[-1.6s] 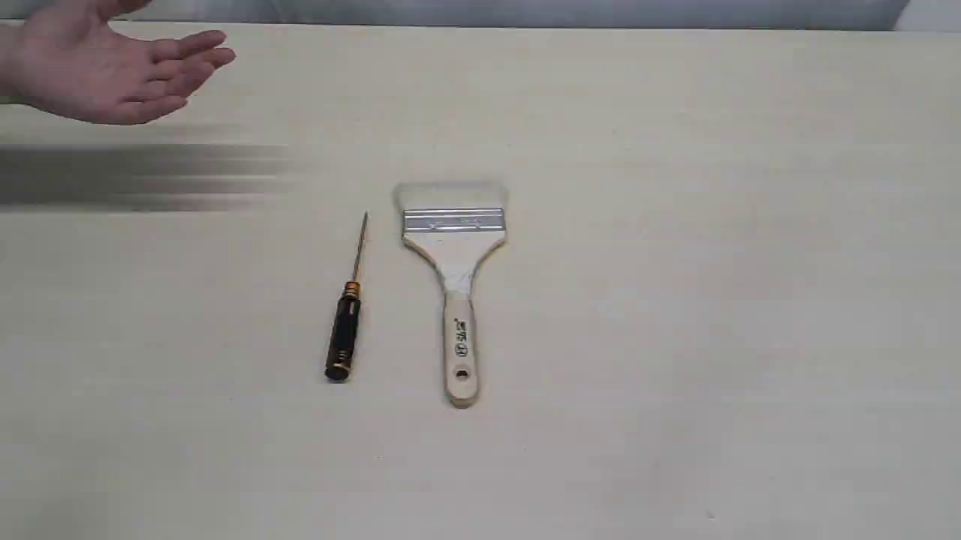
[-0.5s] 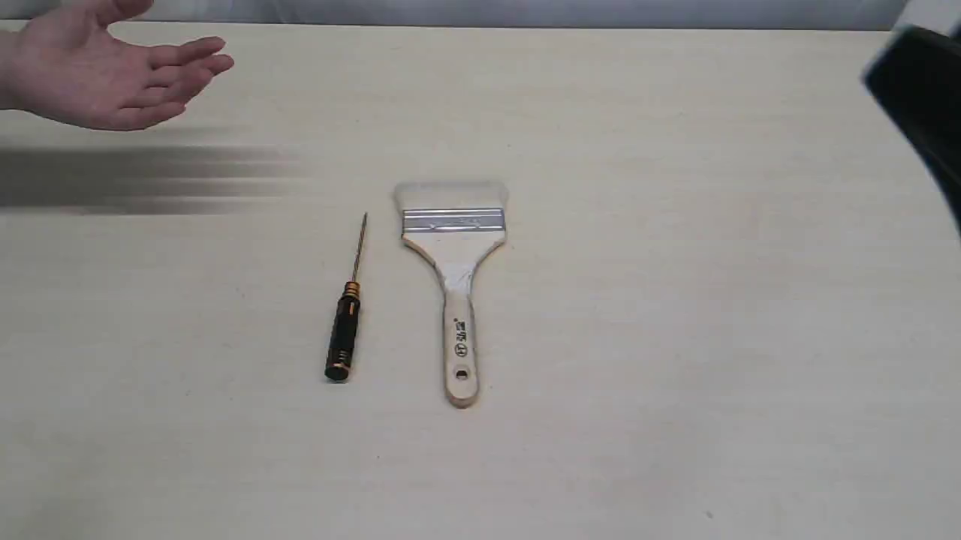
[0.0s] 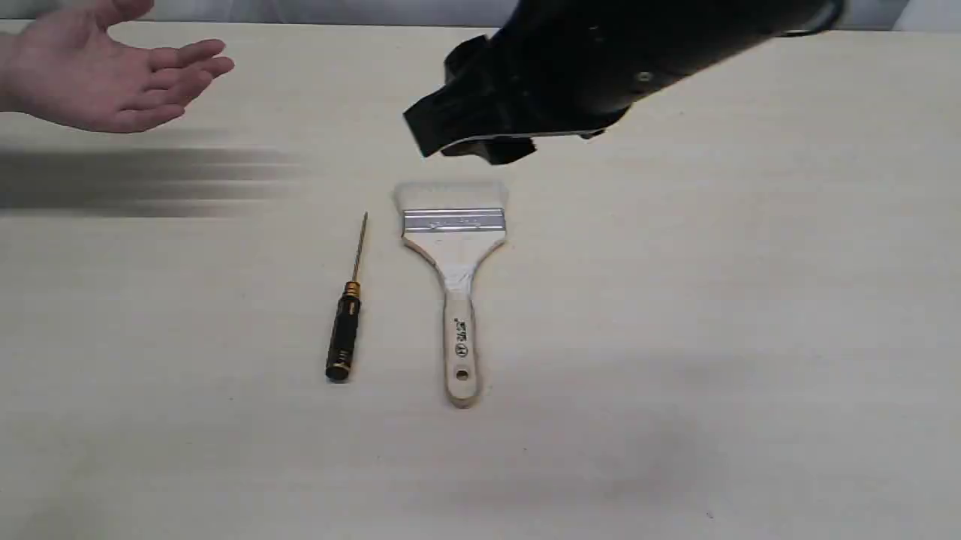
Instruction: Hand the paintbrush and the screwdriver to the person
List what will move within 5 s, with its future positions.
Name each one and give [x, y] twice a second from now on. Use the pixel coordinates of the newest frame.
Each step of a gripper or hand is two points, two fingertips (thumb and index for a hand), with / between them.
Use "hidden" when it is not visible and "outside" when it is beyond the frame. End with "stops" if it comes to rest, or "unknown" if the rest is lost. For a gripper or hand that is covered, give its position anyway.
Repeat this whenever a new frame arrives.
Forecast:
wooden-handled paintbrush: [455, 282] [454, 280] [453, 279] [416, 242] [325, 152] [231, 88] [122, 118] [33, 135] hidden hidden hidden
person's hand: [153, 4]/[225, 46] [153, 9]/[225, 55] [153, 14]/[225, 63] [158, 18]/[229, 71] [169, 23]/[239, 78] [188, 36]/[256, 93] [207, 71]/[269, 133] [134, 67]/[153, 141] outside [215, 0]/[282, 36] [223, 6]/[288, 60]
robot's right gripper: [429, 148]/[501, 116] [452, 276]/[513, 249] [428, 307]/[486, 287] [422, 289]/[471, 278] [434, 273]/[462, 263] [152, 36]/[196, 25] [133, 161]/[198, 133] [252, 34]/outside [305, 172]/[373, 138] [310, 280]/[370, 250] [324, 332]/[380, 305]

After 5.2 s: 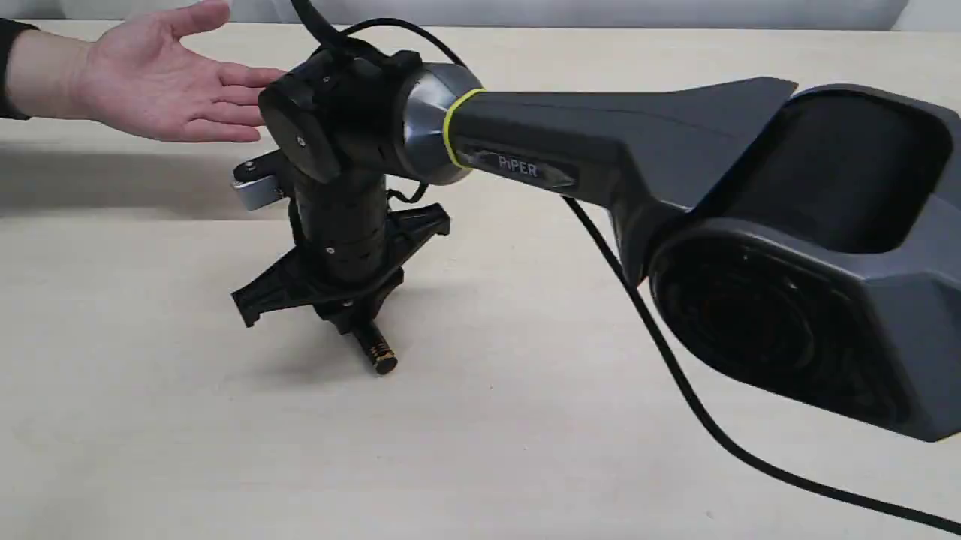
black and gold screwdriver: [348, 306] [210, 359] [128, 189] [139, 114] [56, 187] hidden hidden hidden hidden hidden hidden
person's hand: [228, 10]/[291, 77] [237, 22]/[300, 90] [234, 39]/[300, 114] [225, 66]/[294, 141] [164, 117]/[158, 202] outside outside outside outside outside outside
robot's right gripper: [341, 329]/[371, 314] [257, 395]/[281, 381] [25, 159]/[60, 139] [141, 145]/[182, 121] [212, 24]/[218, 20] outside outside [868, 60]/[876, 57] outside outside outside

